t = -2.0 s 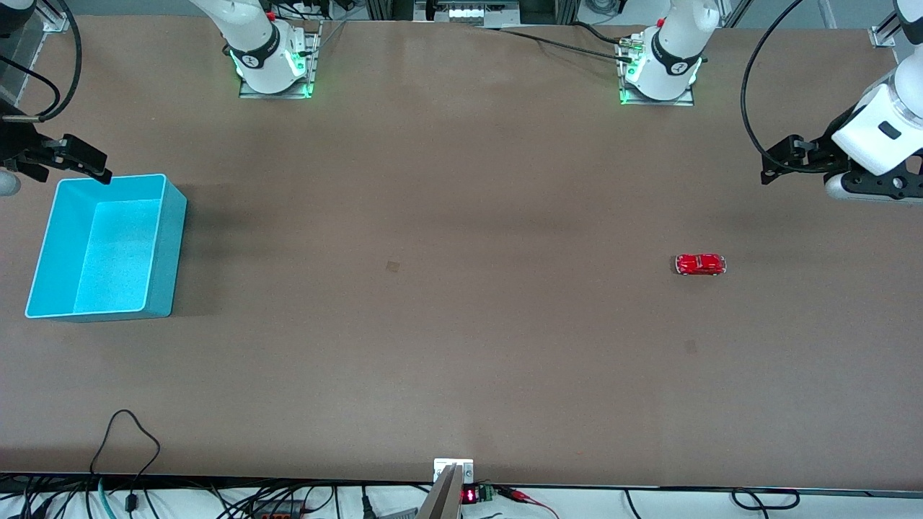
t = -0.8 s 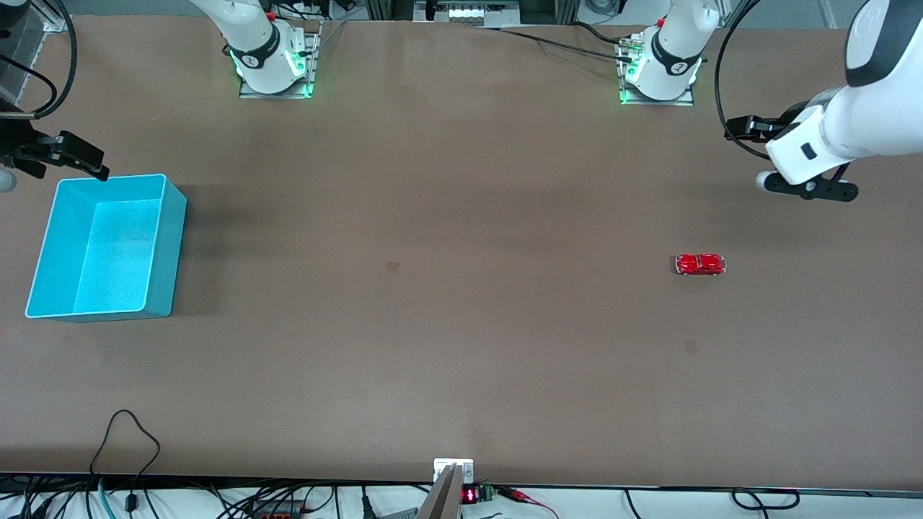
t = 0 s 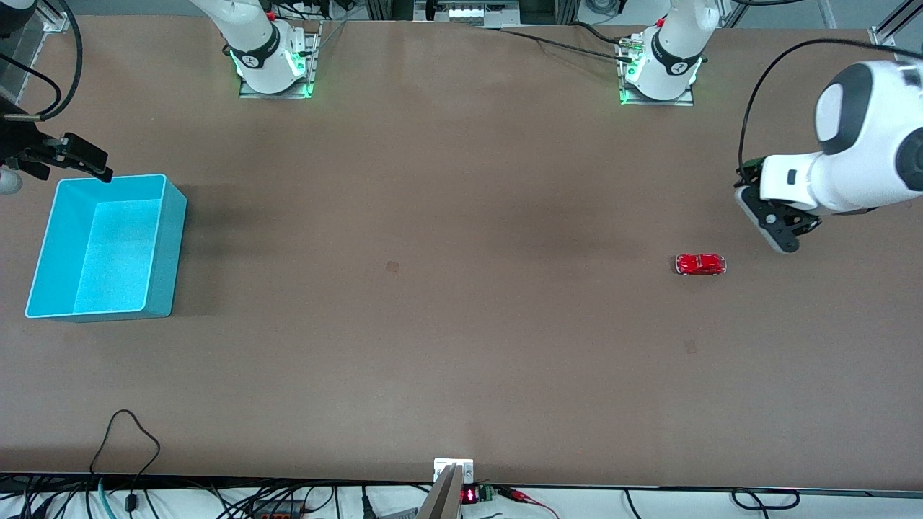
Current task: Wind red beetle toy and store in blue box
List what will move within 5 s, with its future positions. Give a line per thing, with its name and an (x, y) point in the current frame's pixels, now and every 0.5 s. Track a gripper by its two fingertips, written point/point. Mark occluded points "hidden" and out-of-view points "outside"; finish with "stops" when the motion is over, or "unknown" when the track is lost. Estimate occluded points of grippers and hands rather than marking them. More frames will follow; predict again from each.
red beetle toy car: (699, 264) (699, 264) (699, 264) (699, 264) (699, 264) (698, 264) (730, 265) (763, 265) (734, 265) (596, 265) (426, 265)
robot's left gripper: (741, 183)/(770, 218) (728, 236)/(741, 274) (714, 244)/(721, 280) (706, 247)/(712, 277) (702, 255)/(704, 272) (701, 255)/(702, 272) (730, 256)/(732, 272) (768, 257)/(772, 273) (761, 252)/(766, 282) (781, 240)/(785, 279) (804, 221)/(813, 264)

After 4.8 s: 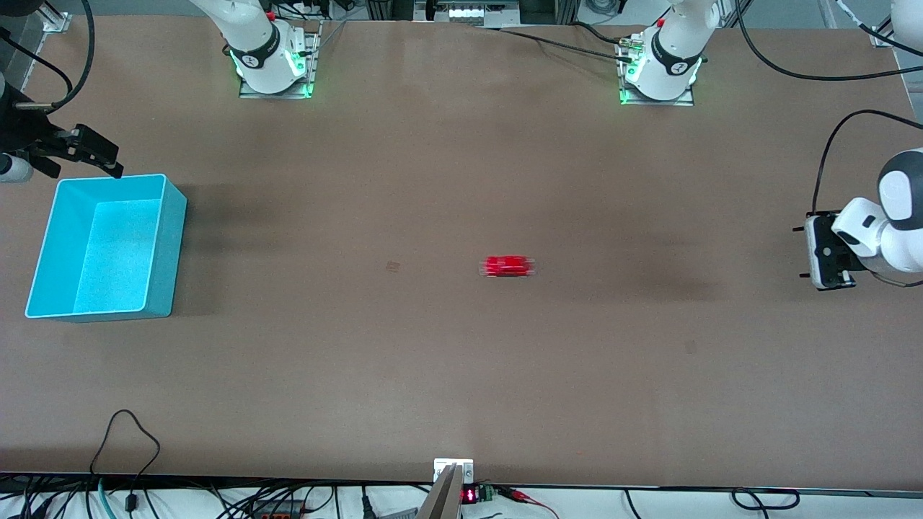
red beetle toy car: (506, 265) (310, 264) (238, 262) (209, 261) stops
robot's left gripper: (798, 230)/(804, 272) (816, 193)/(835, 235) (806, 166)/(844, 198) (783, 169)/(833, 191) (781, 190)/(837, 197) (775, 202)/(833, 201) (769, 195)/(825, 194) (772, 193)/(827, 192) (772, 188)/(829, 189) (770, 182)/(826, 185) (769, 181)/(826, 184)
robot's right gripper: (60, 171)/(117, 171) (60, 171)/(117, 172) (60, 172)/(117, 172) (61, 173)/(119, 174) (74, 183)/(129, 182) (133, 233)/(183, 229) (163, 262)/(203, 238) (183, 277)/(199, 239) (196, 282)/(204, 244) (206, 278)/(211, 242) (212, 274)/(215, 248)

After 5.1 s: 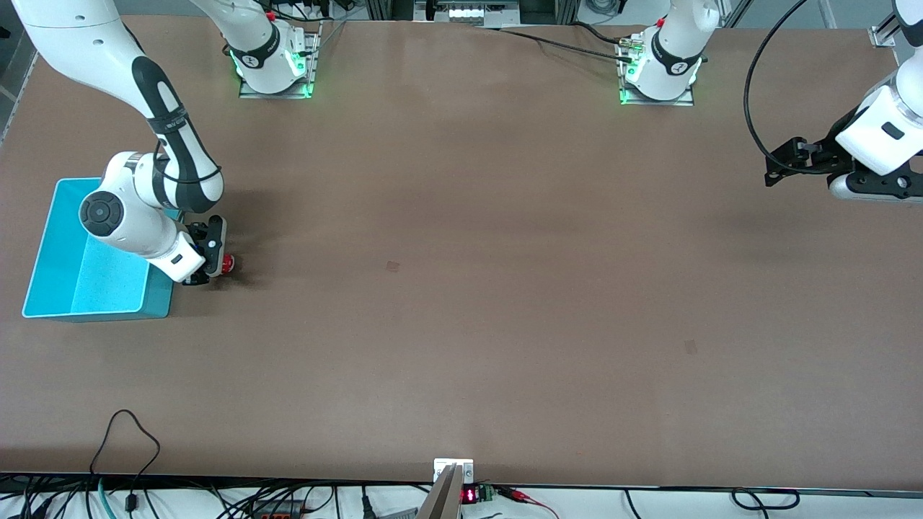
red beetle toy car: (209, 261) (213, 281) (191, 284) (136, 264) (113, 253) (113, 251) (125, 247) stops
robot's right gripper: (213, 272)/(216, 251) (212, 290)/(219, 271) (188, 293)/(206, 278) (124, 270)/(144, 267) (95, 258)/(116, 257) (98, 257)/(118, 257) (109, 251)/(133, 251) (76, 264)/(118, 262) (54, 255)/(103, 252) (43, 202)/(96, 201) (63, 175)/(118, 176)

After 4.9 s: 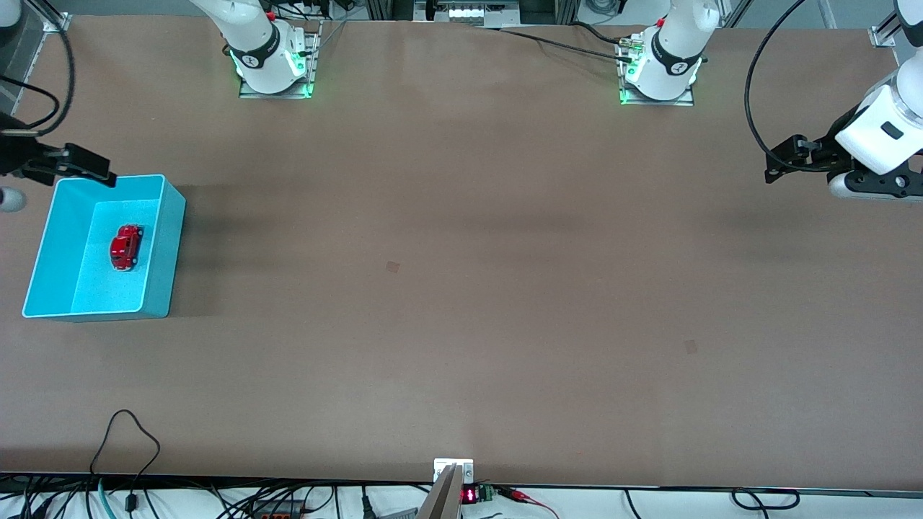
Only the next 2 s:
robot's right gripper: (56, 178)/(112, 179) (70, 153)/(123, 157) (61, 141)/(115, 146) (58, 138)/(113, 140) unknown

